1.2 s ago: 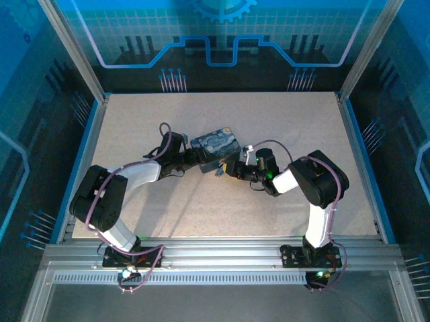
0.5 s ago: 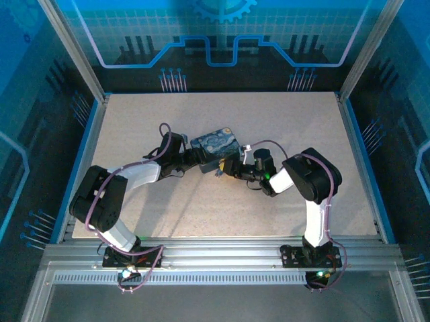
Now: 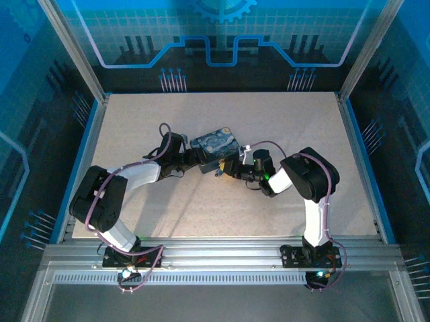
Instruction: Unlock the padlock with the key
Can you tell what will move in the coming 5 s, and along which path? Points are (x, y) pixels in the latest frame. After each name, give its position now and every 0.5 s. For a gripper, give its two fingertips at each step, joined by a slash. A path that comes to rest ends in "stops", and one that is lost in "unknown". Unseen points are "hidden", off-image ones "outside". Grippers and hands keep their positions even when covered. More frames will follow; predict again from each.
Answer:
small blue padlock with key: (220, 170) (221, 170) (222, 171) (224, 170) (229, 170) (238, 172) (245, 181) (252, 191) stops
robot's left gripper: (195, 162)/(203, 158) (194, 162)/(203, 158) (195, 164)/(204, 160) (196, 166)/(205, 161) (193, 170)/(205, 164) (181, 161)/(196, 154) (163, 161)/(180, 153) (161, 162)/(178, 154) (161, 163)/(178, 155) (158, 162)/(176, 153) (128, 154)/(149, 142)
robot's right gripper: (221, 167)/(223, 167) (222, 167)/(222, 167) (225, 168)/(225, 168) (228, 167)/(228, 167) (233, 167)/(233, 167) (241, 168)/(241, 168) (247, 180)/(247, 180) (254, 187)/(254, 187) (254, 187)/(255, 187) (254, 179)/(259, 180) (269, 157)/(287, 156)

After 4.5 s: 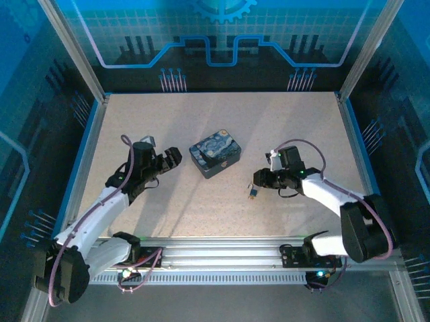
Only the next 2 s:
robot's left gripper: (158, 163)/(176, 154) (128, 154)/(149, 143) (121, 164)/(144, 154) (126, 158)/(149, 152) (136, 154)/(158, 152)
robot's right gripper: (254, 180)/(259, 180) (269, 157)/(286, 157) (285, 150)/(308, 151) (279, 150)/(301, 148) (277, 151)/(298, 147)

